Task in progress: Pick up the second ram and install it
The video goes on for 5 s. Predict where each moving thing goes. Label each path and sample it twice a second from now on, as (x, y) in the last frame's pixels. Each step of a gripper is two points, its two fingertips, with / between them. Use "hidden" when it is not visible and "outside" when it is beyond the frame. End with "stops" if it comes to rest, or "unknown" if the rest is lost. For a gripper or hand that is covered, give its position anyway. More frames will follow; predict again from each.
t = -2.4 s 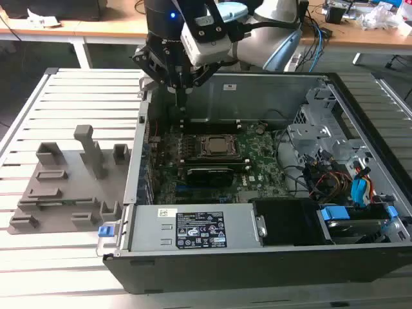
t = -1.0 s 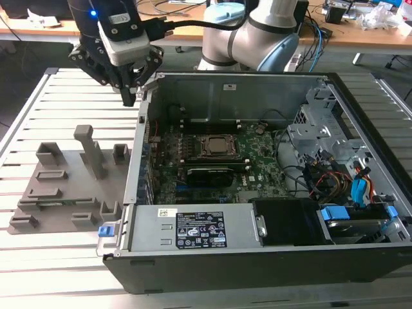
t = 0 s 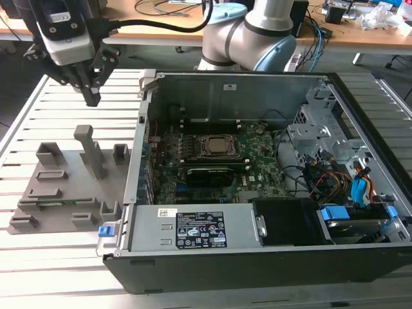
gripper: (95, 115)/(95, 115) (79, 116)/(79, 116) (64, 116)/(64, 116) (53, 117)/(53, 117) (46, 122)/(46, 122) (42, 126)/(42, 126) (38, 129)/(38, 129) (35, 132)/(35, 132) (32, 137)/(31, 137) stops

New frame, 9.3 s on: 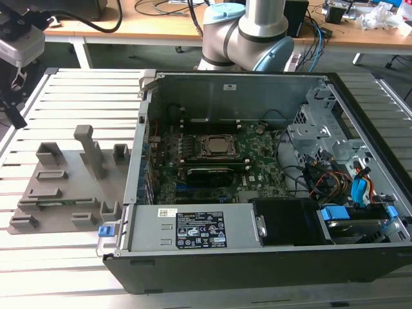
gripper: (27, 139)/(27, 139) (27, 139)/(26, 139) (26, 139)/(26, 139) (26, 139)/(26, 140) (25, 140)/(25, 140) (25, 140)/(25, 140) (25, 140)/(25, 141) (25, 141)/(25, 141) (25, 141)/(24, 141) (25, 141)/(24, 141) (27, 137)/(22, 146)

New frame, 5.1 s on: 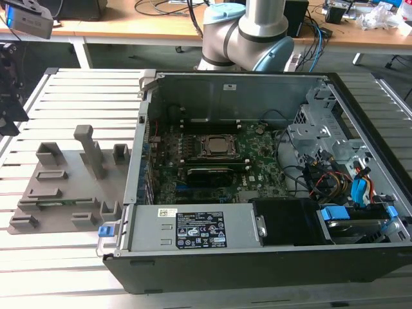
gripper: (27, 136)/(21, 147) (30, 138)/(23, 150) (32, 141)/(25, 153) (32, 146)/(26, 159) (36, 149)/(29, 162) (37, 150)/(31, 163) (38, 151)/(32, 164) (39, 152)/(33, 165) (40, 154)/(34, 167) (42, 157)/(37, 170) (44, 159)/(39, 172)

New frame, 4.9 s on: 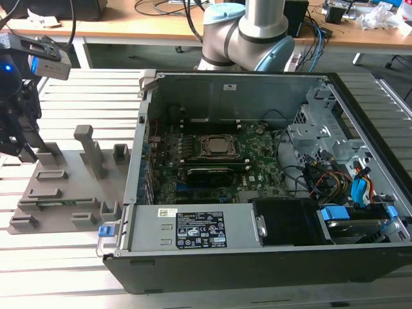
gripper: (44, 159)/(38, 172) (45, 161)/(40, 174) (47, 163)/(42, 176) (49, 166)/(44, 179) (51, 169)/(46, 181) (53, 173)/(48, 185) (54, 176)/(50, 189) (56, 178)/(51, 191) (57, 180)/(52, 192) (60, 189)/(56, 201) (62, 194)/(58, 206)

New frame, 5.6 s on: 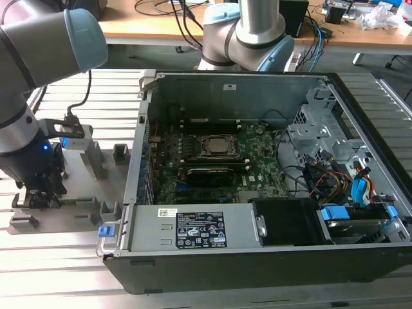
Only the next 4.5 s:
green RAM module: (57, 203) (57, 203) (57, 203) (57, 204) (57, 204) (55, 201) (51, 197) (44, 185) (38, 175) (33, 167)
gripper: (65, 200)/(61, 212) (66, 204)/(63, 216) (65, 208)/(64, 211) (65, 209)/(64, 211) (65, 209)/(64, 211) (63, 207)/(63, 208) (60, 201)/(60, 203) (54, 192)/(54, 193) (48, 183)/(47, 184) (44, 176)/(43, 178)

